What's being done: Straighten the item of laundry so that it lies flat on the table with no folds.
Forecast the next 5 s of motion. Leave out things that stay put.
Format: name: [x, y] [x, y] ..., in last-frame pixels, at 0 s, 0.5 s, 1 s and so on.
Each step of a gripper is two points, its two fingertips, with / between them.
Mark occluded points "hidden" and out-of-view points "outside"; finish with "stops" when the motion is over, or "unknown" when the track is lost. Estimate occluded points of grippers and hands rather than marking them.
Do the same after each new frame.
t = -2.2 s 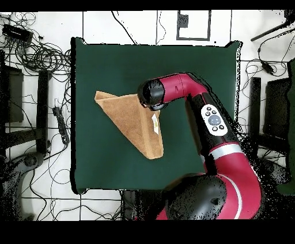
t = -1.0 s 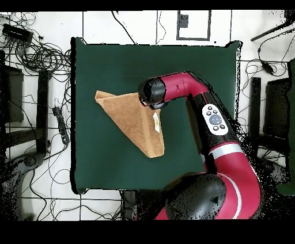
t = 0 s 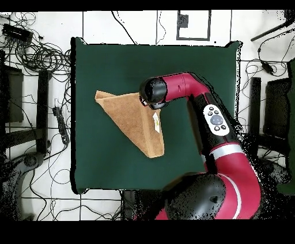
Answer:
gripper: [150, 99]/[150, 99] [151, 99]/[151, 99] [151, 99]/[151, 99] [147, 99]/[147, 99] [144, 100]/[144, 100] [142, 102]/[142, 102] [142, 103]/[142, 103] [142, 104]/[142, 104] [141, 105]/[141, 105] [136, 109]/[136, 109] [134, 112]/[134, 112]

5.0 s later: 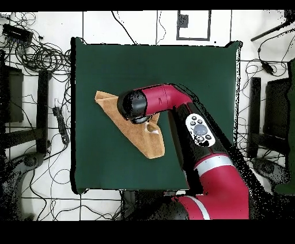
gripper: [135, 111]/[135, 111] [135, 112]/[135, 112] [135, 113]/[135, 113] [130, 116]/[130, 116] [128, 119]/[128, 119] [128, 120]/[128, 120] [128, 120]/[128, 120] [124, 122]/[124, 122] [122, 124]/[122, 124] [122, 125]/[122, 125] [117, 126]/[117, 126]

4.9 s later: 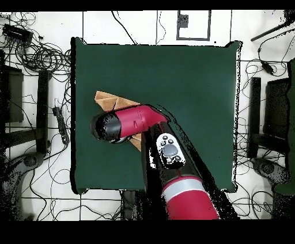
tan towel: [132, 123] [131, 124] [131, 124] [130, 125] [129, 125] [129, 126] [129, 126] [128, 126] [126, 127] stops
gripper: [117, 126]/[117, 126] [116, 127]/[116, 127] [117, 128]/[117, 128] [116, 130]/[116, 130] [112, 133]/[112, 133] [109, 134]/[109, 134] [110, 135]/[110, 135] [109, 137]/[109, 137] [103, 138]/[103, 138] [102, 140]/[102, 140] [101, 140]/[101, 140]

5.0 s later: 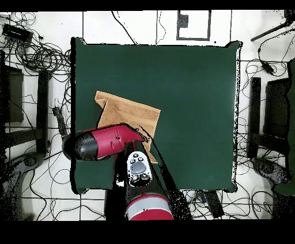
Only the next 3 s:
tan towel: [125, 128] [125, 129] [123, 130] [121, 132] stops
gripper: [101, 139]/[101, 139] [101, 140]/[101, 140] [98, 143]/[98, 143] [95, 145]/[95, 145] [94, 143]/[94, 143] [89, 141]/[97, 137] [88, 140]/[97, 136]

